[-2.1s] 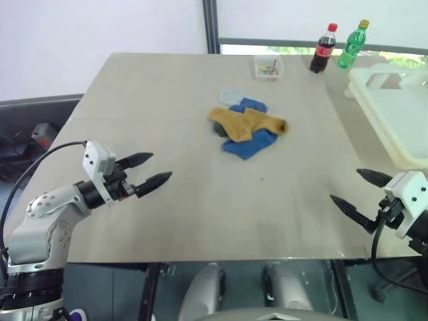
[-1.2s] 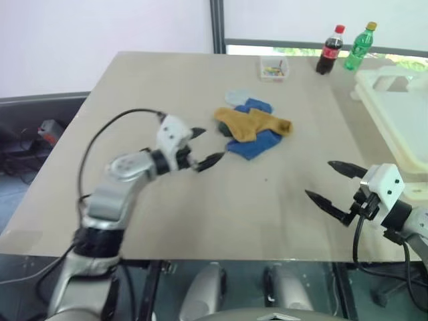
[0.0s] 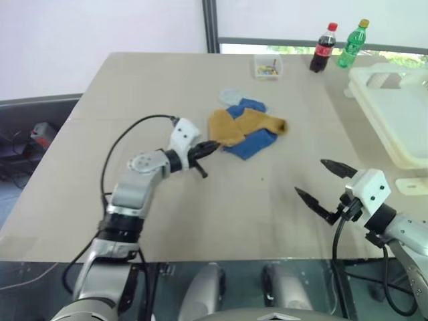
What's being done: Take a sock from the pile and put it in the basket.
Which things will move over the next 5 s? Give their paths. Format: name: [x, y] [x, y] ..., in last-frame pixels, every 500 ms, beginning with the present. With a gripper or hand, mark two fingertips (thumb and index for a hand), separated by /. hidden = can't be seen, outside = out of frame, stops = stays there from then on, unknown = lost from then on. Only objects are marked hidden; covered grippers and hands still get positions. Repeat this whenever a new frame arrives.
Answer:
mustard yellow sock: [225, 128] [231, 182] [280, 196] [276, 197] [285, 196] [294, 195] [299, 195] stops
left gripper: [218, 142]/[219, 144] [241, 181]/[241, 183] [286, 192]/[289, 196] [248, 171]/[254, 182] [256, 179]/[261, 188] [264, 187]/[268, 193] [259, 178]/[270, 189] [249, 140]/[260, 156] [259, 124]/[272, 142] [271, 123]/[284, 137] [274, 122]/[278, 126]
right gripper: [320, 160]/[294, 187] [319, 161]/[294, 188] [335, 173]/[307, 196] [321, 178]/[296, 194] [323, 183]/[307, 194] [325, 188]/[317, 193] [326, 182]/[317, 192] [329, 156]/[308, 175] [332, 149]/[304, 169] [333, 158]/[303, 178] [339, 162]/[308, 181]

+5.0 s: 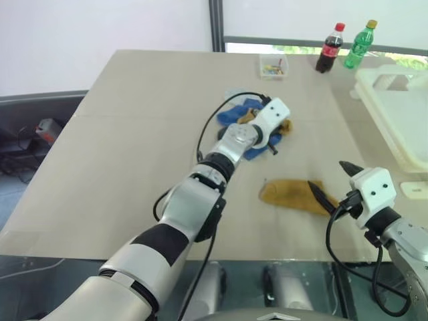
mustard yellow sock: [263, 122] [262, 122] [261, 122] [259, 123] [251, 126] [236, 127] [201, 140] [171, 169] [212, 181] [231, 170] [213, 165]
blue sock: [257, 142] [254, 142] [253, 142] [252, 144] [246, 149] [243, 153] [240, 153] [240, 153] [246, 150] [254, 144] [253, 142]
left gripper: [274, 122]/[278, 126] [258, 119]/[264, 122] [239, 123]/[247, 125] [240, 125]/[243, 127] [233, 127]/[235, 130] [218, 128]/[220, 131] [180, 150]/[181, 153] [146, 171]/[147, 174] [186, 181]/[187, 183] [207, 166]/[208, 168] [189, 165]/[190, 168]
right gripper: [339, 162]/[308, 181] [332, 160]/[303, 181] [324, 159]/[297, 182] [322, 156]/[295, 179] [318, 157]/[292, 180] [305, 158]/[282, 181] [302, 157]/[280, 182] [287, 164]/[269, 191] [275, 174]/[260, 203] [280, 172]/[264, 201] [280, 170]/[264, 199]

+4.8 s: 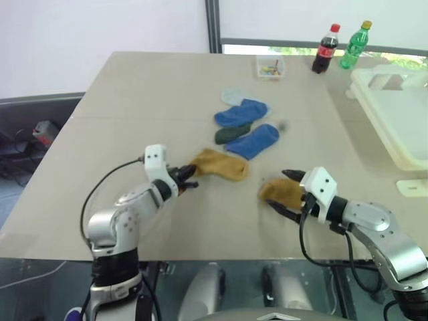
mustard yellow sock: [219, 165] [205, 165] [189, 154] [237, 175] [255, 181] [254, 179] [247, 174] [229, 163] [222, 157] [238, 171] [240, 174]
left gripper: [195, 165]/[196, 168] [181, 164]/[182, 167] [168, 150]/[169, 153] [227, 174]/[228, 176] [246, 167]/[253, 173] [241, 158]/[252, 167] [239, 161]/[244, 166] [228, 151]/[231, 155] [229, 150]/[230, 153] [226, 155]/[234, 162] [213, 160]/[224, 167]
right gripper: [282, 171]/[265, 200] [277, 169]/[262, 198] [275, 169]/[261, 199] [283, 171]/[267, 199] [288, 165]/[269, 190] [289, 161]/[269, 184] [290, 164]/[271, 186] [291, 162]/[271, 184] [293, 162]/[271, 183] [293, 162]/[270, 182] [276, 165]/[260, 179]

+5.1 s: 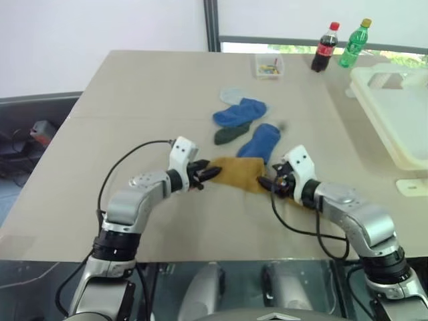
mustard yellow sock: [240, 174] [239, 168] [238, 173] [230, 183] [230, 183] [241, 164] [288, 189] [297, 197] stops
left gripper: [210, 161]/[222, 169] [217, 161]/[219, 163] [221, 159]/[223, 161] [211, 175]/[212, 177] [210, 173]/[211, 175] [220, 159]/[220, 161] [264, 181]/[265, 183] [272, 186]/[273, 188] [276, 189]/[278, 191] [238, 183]/[250, 195] [244, 167]/[252, 176]
right gripper: [272, 166]/[257, 179] [263, 162]/[259, 166] [261, 173]/[259, 176] [251, 171]/[241, 185] [250, 177]/[246, 182] [263, 153]/[261, 156] [313, 177]/[311, 179] [325, 189]/[323, 191] [322, 194]/[321, 196] [333, 179]/[320, 191] [302, 201]/[300, 203]

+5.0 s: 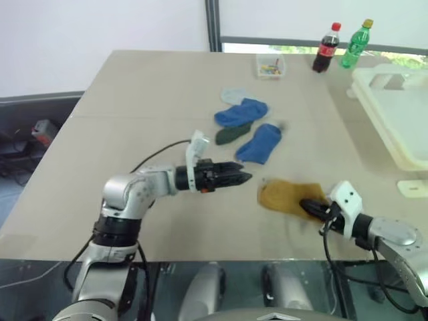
mustard yellow sock: [297, 200] [294, 199] [268, 195] [270, 197] [275, 197] [278, 198] [276, 198] [276, 197] [279, 197] [286, 197] [287, 199]
mustard yellow sock: [297, 199] [294, 198] [267, 194] [270, 195] [274, 196] [278, 196] [275, 196] [275, 196] [279, 195] [286, 195] [287, 198]
left gripper: [244, 167]/[252, 176] [263, 194]/[264, 196] [244, 198]/[245, 200] [245, 198]/[246, 200] [255, 197]/[255, 199] [276, 195]/[276, 197] [282, 193]/[283, 195] [271, 197]/[272, 199] [276, 196]/[277, 198] [299, 192]/[300, 194] [301, 196]/[302, 199]
right gripper: [302, 201]/[300, 203] [298, 200]/[296, 202] [269, 195]/[267, 197] [276, 196]/[274, 199] [285, 199]/[283, 201] [285, 199]/[283, 201] [286, 199]/[284, 201] [285, 199]/[283, 201] [284, 199]/[282, 202] [286, 200]/[284, 203] [304, 194]/[293, 206]

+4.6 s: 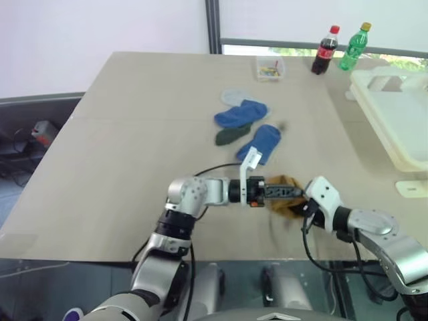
mustard yellow sock: [287, 197] [287, 199] [287, 202] [286, 203] [284, 203] [279, 202] [325, 144] [409, 98] [411, 113] [410, 117] [405, 119]
mustard yellow sock: [287, 195] [287, 198] [287, 201] [286, 202] [284, 203] [279, 201] [325, 143] [409, 97] [411, 113] [410, 117] [405, 118]
left gripper: [303, 191]/[304, 193] [300, 198]/[302, 200] [294, 201]/[297, 207] [273, 195]/[280, 213] [243, 191]/[249, 215] [239, 182]/[246, 206] [240, 151]/[251, 173] [284, 98]/[300, 122] [288, 95]/[306, 116] [268, 104]/[286, 123] [210, 128]/[225, 146]
right gripper: [286, 200]/[284, 203] [309, 193]/[295, 207] [324, 187]/[301, 208] [303, 187]/[284, 201] [297, 187]/[280, 207] [280, 201]/[278, 204] [324, 144]/[322, 146] [404, 93]/[401, 96] [410, 107]/[405, 112] [407, 117]/[391, 126] [348, 160]/[317, 176]
human hand on the left: outside outside outside outside outside outside outside [1, 62]/[30, 117] [94, 92]/[87, 130] outside outside

